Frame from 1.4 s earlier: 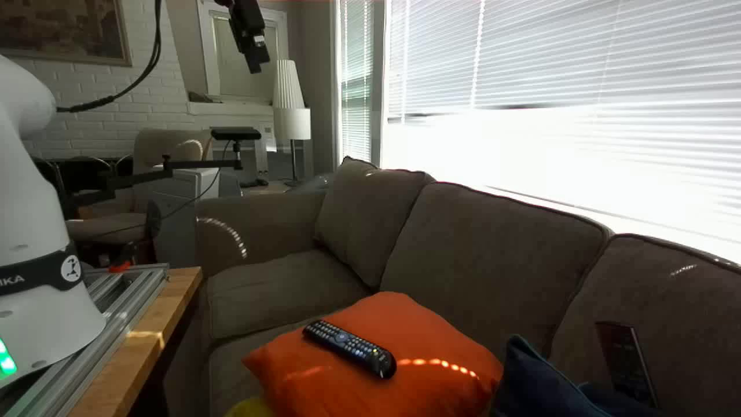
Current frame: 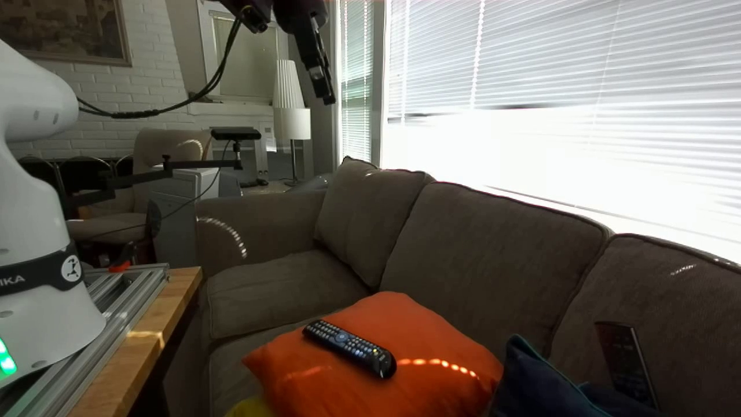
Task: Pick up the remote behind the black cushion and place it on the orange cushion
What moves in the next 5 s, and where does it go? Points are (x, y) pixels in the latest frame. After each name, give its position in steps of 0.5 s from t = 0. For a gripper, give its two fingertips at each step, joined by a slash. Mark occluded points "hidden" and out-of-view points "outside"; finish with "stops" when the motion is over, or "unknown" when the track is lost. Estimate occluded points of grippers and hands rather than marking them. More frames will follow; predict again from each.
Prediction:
gripper: (325, 95)/(332, 103) (376, 112)/(378, 113) (377, 115)/(376, 116) (420, 141)/(398, 143) (491, 192)/(463, 186) (530, 243)/(509, 225) (539, 245)/(518, 227) (568, 286)/(551, 261) (596, 308)/(581, 276) (624, 333)/(609, 297) (629, 344)/(616, 310)

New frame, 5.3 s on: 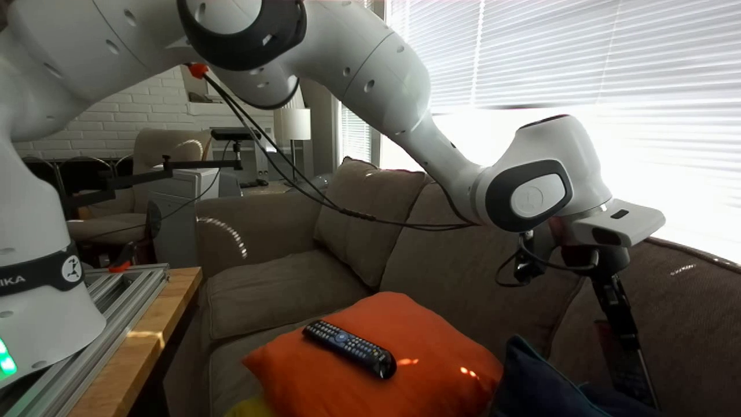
silver remote control: (629, 372) (627, 362) (625, 353) (609, 334) (566, 296) (522, 258) (468, 273) (433, 291) (412, 308) (403, 313) (399, 315)
gripper: (632, 346)/(623, 322) (638, 343)/(635, 336) (637, 340)/(634, 334) (633, 285)/(629, 281) (592, 216)/(586, 216) (529, 212)/(523, 213) (474, 231)/(469, 232) (439, 248)/(434, 249) (417, 266)/(412, 266) (406, 271)/(400, 271) (407, 269)/(389, 270)

